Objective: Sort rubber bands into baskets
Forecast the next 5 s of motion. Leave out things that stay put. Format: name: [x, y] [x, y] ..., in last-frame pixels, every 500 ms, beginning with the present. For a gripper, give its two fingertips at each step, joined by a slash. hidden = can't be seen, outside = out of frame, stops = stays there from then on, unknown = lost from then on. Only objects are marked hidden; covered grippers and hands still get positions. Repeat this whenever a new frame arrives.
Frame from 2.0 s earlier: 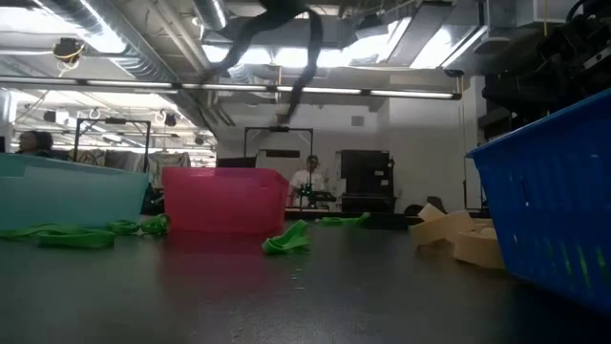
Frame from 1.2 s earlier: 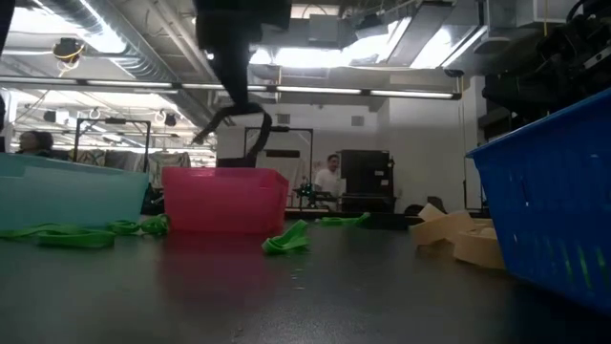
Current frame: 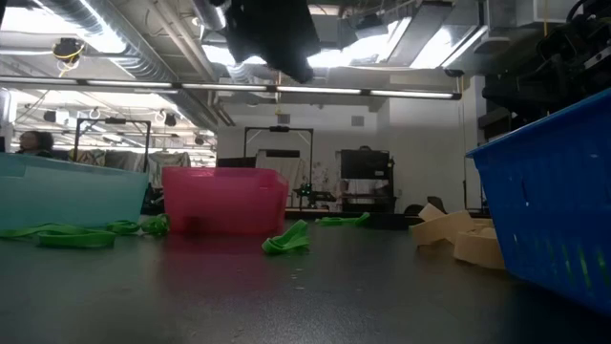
green rubber band: [287, 240] [287, 240] [287, 240] [289, 242] [290, 245] [324, 228] [402, 137] hidden hidden hidden hidden
black robot gripper: [305, 81]/[293, 76] [313, 200]/[294, 200] [316, 231]/[298, 228] [306, 238]/[295, 236] [296, 246]/[292, 243] [328, 221]/[323, 219] [402, 130]/[397, 128] outside [597, 53]/[592, 55] [609, 53]/[598, 71] outside

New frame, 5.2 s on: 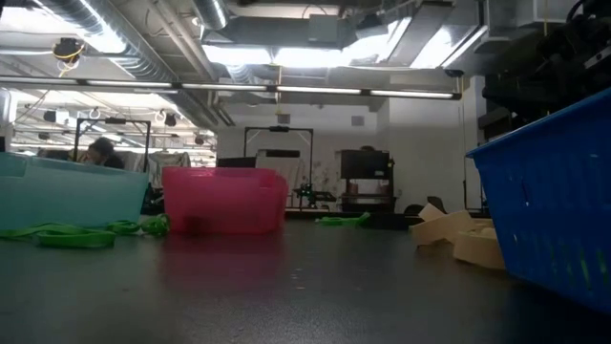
green rubber band: [75, 238] [75, 238] [75, 238] [77, 238] [83, 238] [83, 238] [82, 239] [131, 206] [261, 119] [376, 67] [470, 66]
green rubber band: [40, 231] [40, 231] [40, 231] [40, 231] [41, 231] [43, 231] [43, 231] [46, 232] [54, 235] [58, 237] [58, 237]
black robot gripper: outside [131, 76]/[136, 67] [43, 181]/[70, 174] [36, 241]/[64, 231] [46, 240]/[71, 231] [66, 236]/[91, 228] [78, 248]/[95, 239] [139, 201]/[145, 197] [280, 84]/[285, 82] [399, 16]/[401, 17] [483, 24]/[483, 25]

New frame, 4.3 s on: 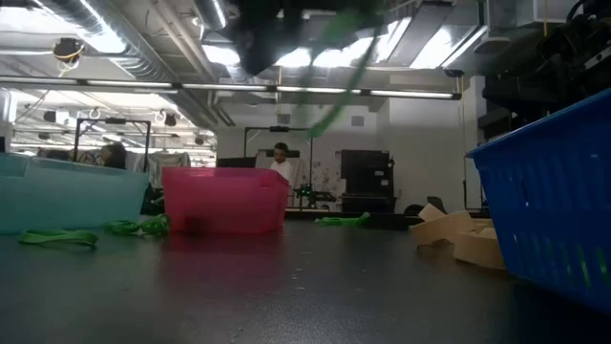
green rubber band: [339, 67] [433, 66] [526, 66] [602, 64] [590, 80] hidden hidden hidden hidden hidden hidden
black robot gripper: [365, 13]/[368, 13] [449, 21]/[450, 22] [534, 28]/[532, 30] [601, 33]/[598, 36] [594, 74]/[585, 79] [578, 76]/[548, 106] [430, 91]/[411, 113] [250, 113]/[250, 117] [142, 139]/[156, 134] [145, 174]/[163, 170] [148, 208]/[170, 207]

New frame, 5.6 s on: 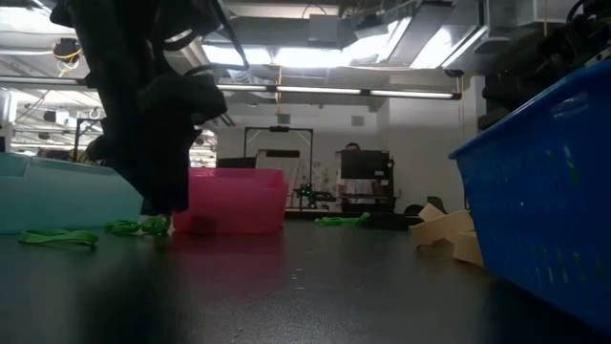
green rubber band: [155, 226] [155, 226] [153, 229] [155, 228] [161, 206] hidden hidden hidden [594, 36] hidden hidden
black robot gripper: [160, 214]/[181, 211] [149, 216]/[167, 215] [150, 232]/[161, 229] [154, 229]/[159, 227] [161, 202]/[167, 200] outside outside outside [595, 35]/[581, 53] [542, 51]/[517, 87] [246, 89]/[263, 70]

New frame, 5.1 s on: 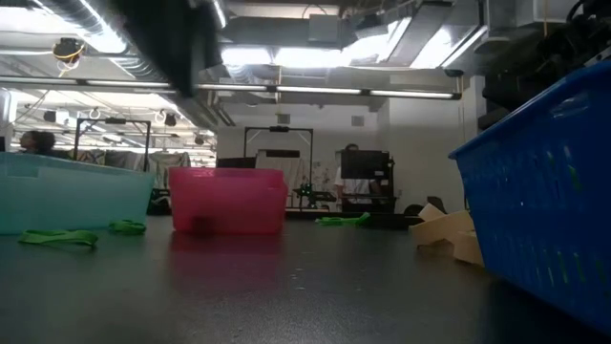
green rubber band: [58, 237] [58, 237] [58, 237] [61, 236] [64, 236] [66, 235] [119, 207] [279, 122] hidden [591, 29] hidden
black robot gripper: [187, 97]/[212, 67] [51, 177]/[87, 178] [69, 233]/[97, 226] [77, 240]/[105, 231] [91, 243]/[116, 233] [106, 242]/[123, 235] [157, 198]/[164, 196] [304, 67]/[308, 65] outside [584, 4]/[580, 6] [603, 17]/[584, 39]

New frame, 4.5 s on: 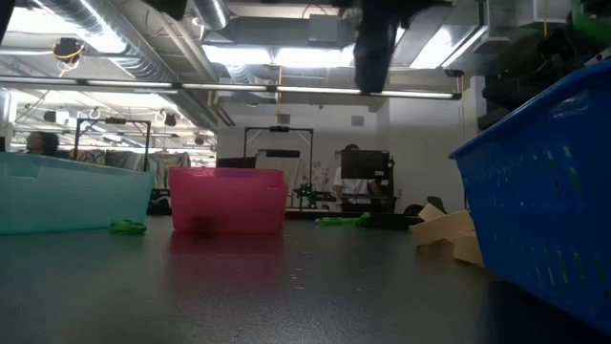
green rubber band: [128, 227] [128, 227] [128, 227] [128, 227] [128, 227] [128, 227] [128, 227] [128, 227] [127, 226] [155, 215] [264, 144]
black robot gripper: [584, 4]/[580, 6] [603, 17]/[584, 39] [415, 11]/[399, 46] [160, 85]/[164, 75] [115, 189]/[126, 186] [139, 213]/[151, 210] [131, 223]/[145, 217] [128, 232]/[140, 227] [127, 233]/[135, 230] [166, 216]/[171, 214] [284, 123]/[288, 120]

